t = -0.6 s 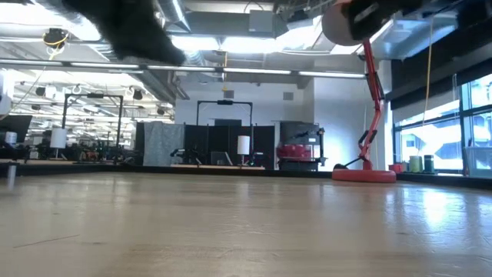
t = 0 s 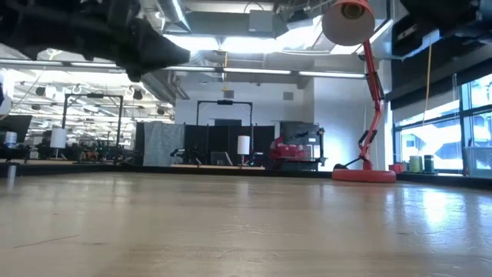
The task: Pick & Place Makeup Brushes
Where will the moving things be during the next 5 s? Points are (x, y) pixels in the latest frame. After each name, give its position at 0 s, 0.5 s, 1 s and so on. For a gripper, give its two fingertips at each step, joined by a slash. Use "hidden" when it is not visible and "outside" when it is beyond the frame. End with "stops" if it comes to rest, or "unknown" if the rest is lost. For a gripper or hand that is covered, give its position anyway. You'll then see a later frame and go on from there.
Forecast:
robot's left gripper: (190, 59)/(191, 56) (162, 47)/(162, 44) (146, 59)/(145, 56) (136, 65)/(134, 62) (132, 54)/(131, 51) (132, 56)/(130, 53) stops
robot's right gripper: (393, 1)/(393, 1) (401, 8)/(401, 8) (404, 20)/(404, 21) (411, 22)/(411, 22) (405, 36)/(405, 37) (402, 44)/(402, 44) (387, 60)/(386, 61) stops

